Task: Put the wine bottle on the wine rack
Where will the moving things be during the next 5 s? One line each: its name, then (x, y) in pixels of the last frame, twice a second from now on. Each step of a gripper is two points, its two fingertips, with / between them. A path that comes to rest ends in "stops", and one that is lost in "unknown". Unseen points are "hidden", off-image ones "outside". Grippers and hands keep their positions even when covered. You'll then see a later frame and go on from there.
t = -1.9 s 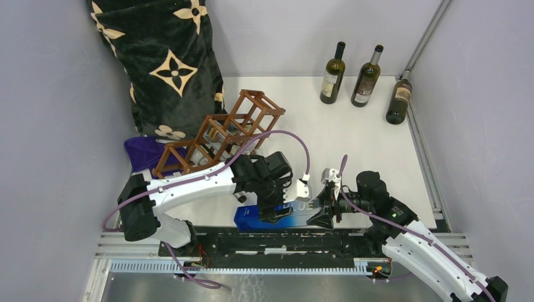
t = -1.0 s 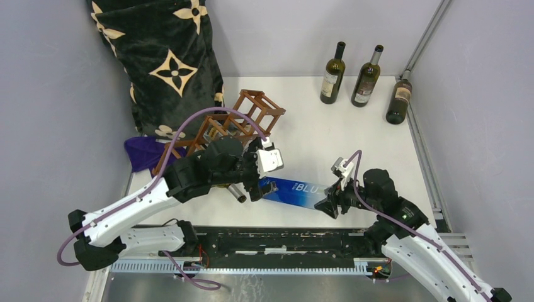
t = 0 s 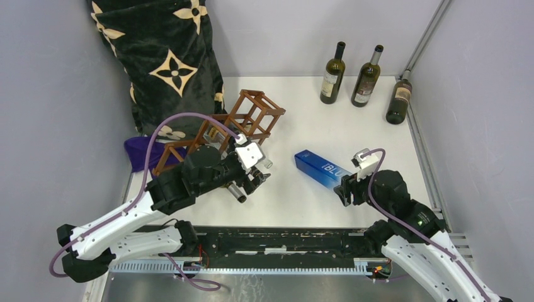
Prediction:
blue square glass bottle: (326, 174) (320, 160) (312, 155) (305, 153) (301, 150) (297, 148) (295, 146) (293, 145) (290, 142) (286, 138) (281, 134)
robot's left gripper: (254, 147)/(270, 173) (253, 133)/(272, 155) (252, 126)/(272, 147) (251, 122)/(272, 142) (249, 123)/(270, 143) (248, 124)/(269, 144) (247, 125)/(268, 144) stops
robot's right gripper: (335, 188)/(350, 180) (328, 173)/(343, 166) (321, 171)/(335, 165) (316, 168)/(329, 163) (313, 168)/(324, 163) (311, 167)/(322, 163) (310, 166)/(319, 163) (309, 163)/(317, 161) (306, 163)/(314, 161) (302, 159)/(310, 158) (296, 151)/(303, 150)

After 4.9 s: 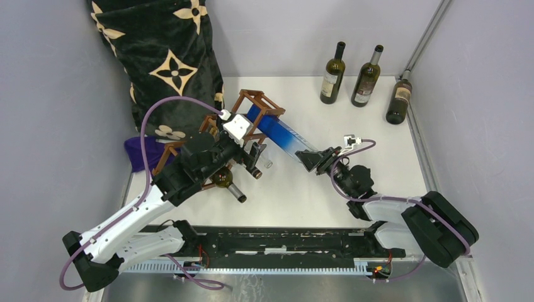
blue square glass bottle: (282, 134) (274, 129) (269, 126) (264, 123) (258, 120) stops
robot's right gripper: (297, 151)/(304, 150) (289, 145)/(297, 145) (284, 143)/(292, 143) (274, 136)/(282, 136) (271, 133)/(285, 131) (294, 157)/(311, 147) (308, 160)/(329, 153) (315, 161)/(337, 157) (341, 119)/(365, 126) (389, 76)/(413, 85) (393, 83)/(417, 86)

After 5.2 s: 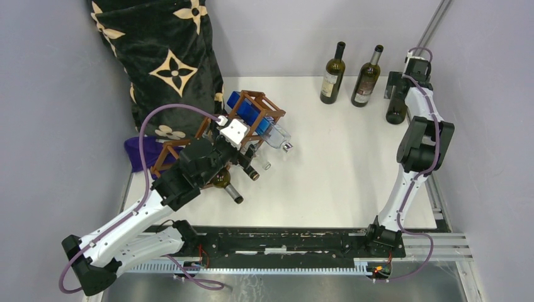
green wine bottle with brown label: (400, 100) (401, 101) (398, 103) (393, 113) (384, 139) (370, 144) (361, 133) (352, 130) (347, 130) (340, 132) (336, 134)
robot's left gripper: (234, 125)/(257, 142) (235, 125)/(257, 143) (236, 126)/(258, 143) (236, 126)/(259, 143) (239, 127)/(260, 145) (242, 127)/(263, 146) (266, 137)/(283, 153) (295, 141)/(308, 148) (311, 134)/(322, 141) (332, 139)/(340, 147) (338, 142)/(346, 149)
robot's right gripper: (393, 96)/(417, 99) (390, 106)/(411, 110) (390, 108)/(406, 111) (385, 117)/(401, 124) (371, 144)/(385, 156) (351, 158)/(362, 168) (345, 147)/(354, 150) (340, 148)/(345, 145) (336, 152)/(338, 146) (330, 157)/(331, 149) (326, 160)/(327, 151)

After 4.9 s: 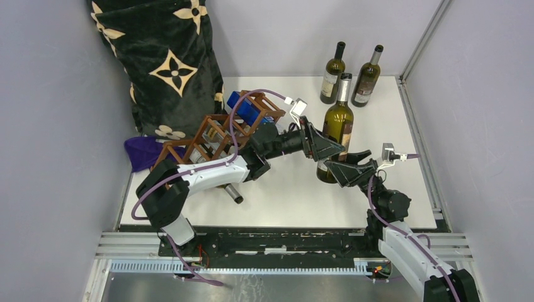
green wine bottle with brown label: (336, 133) (337, 138) (317, 140) (305, 134) (295, 142) (282, 160) (273, 175) (271, 184) (276, 193) (278, 197) (279, 199)
robot's left gripper: (338, 142)/(345, 149) (338, 144)/(345, 152) (318, 146)/(327, 151) (306, 140)/(315, 145) (295, 148)/(305, 155) (280, 164)/(290, 173) (266, 183)/(276, 193) (264, 191)/(274, 200) (270, 197)/(280, 207) stops
robot's right gripper: (326, 160)/(328, 151) (322, 163)/(326, 152) (317, 169)/(324, 156) (315, 176)/(321, 159) (314, 184)/(322, 162) (312, 183)/(323, 160) (315, 179)/(329, 153) (319, 173)/(332, 147) (320, 173)/(329, 145) (313, 188)/(311, 162) (308, 190)/(306, 173)

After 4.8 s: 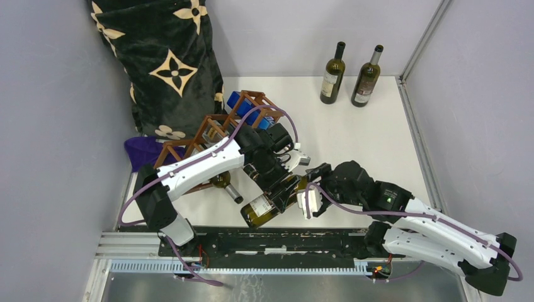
green wine bottle with brown label: (279, 199) (279, 200) (278, 202) (278, 207) (279, 209) (280, 209) (280, 208) (280, 204) (278, 199) (276, 202) (275, 203)
robot's left gripper: (271, 198)/(282, 211) (272, 197)/(282, 211) (273, 201)/(281, 216) (272, 205)/(278, 220) (273, 207)/(279, 222) (273, 206)/(279, 222) (274, 206)/(280, 222) (274, 200)/(281, 220) (272, 190)/(280, 212) stops
robot's right gripper: (309, 193)/(305, 172) (308, 193)/(305, 175) (307, 194)/(304, 182) (308, 199)/(306, 190) (310, 206)/(308, 196) (310, 207)/(309, 198) (311, 208)/(310, 199) (310, 206)/(309, 196) (307, 202)/(307, 192) stops

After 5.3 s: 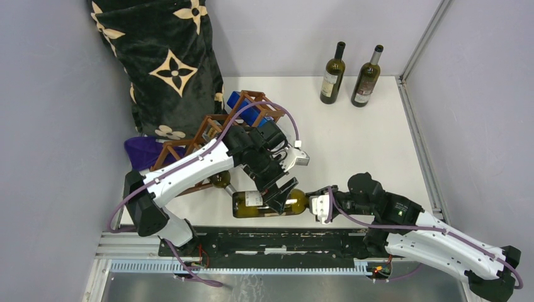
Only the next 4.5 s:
green wine bottle with brown label: (275, 203) (275, 209) (272, 210) (267, 211) (256, 222) (246, 222) (241, 213) (238, 211) (235, 207) (233, 204)
robot's left gripper: (273, 193)/(281, 211) (273, 176)/(284, 192) (266, 145)/(282, 164) (237, 121)/(260, 138) (215, 115)/(243, 127) (206, 119)/(235, 129) (199, 122)/(228, 129) stops
robot's right gripper: (305, 205)/(304, 196) (304, 211)/(303, 202) (303, 213)/(301, 204) (294, 217)/(294, 207) (283, 232)/(283, 223) (272, 237)/(274, 228) (265, 233)/(267, 225) (261, 233)/(264, 226) (257, 229)/(261, 222) (247, 229)/(252, 223)

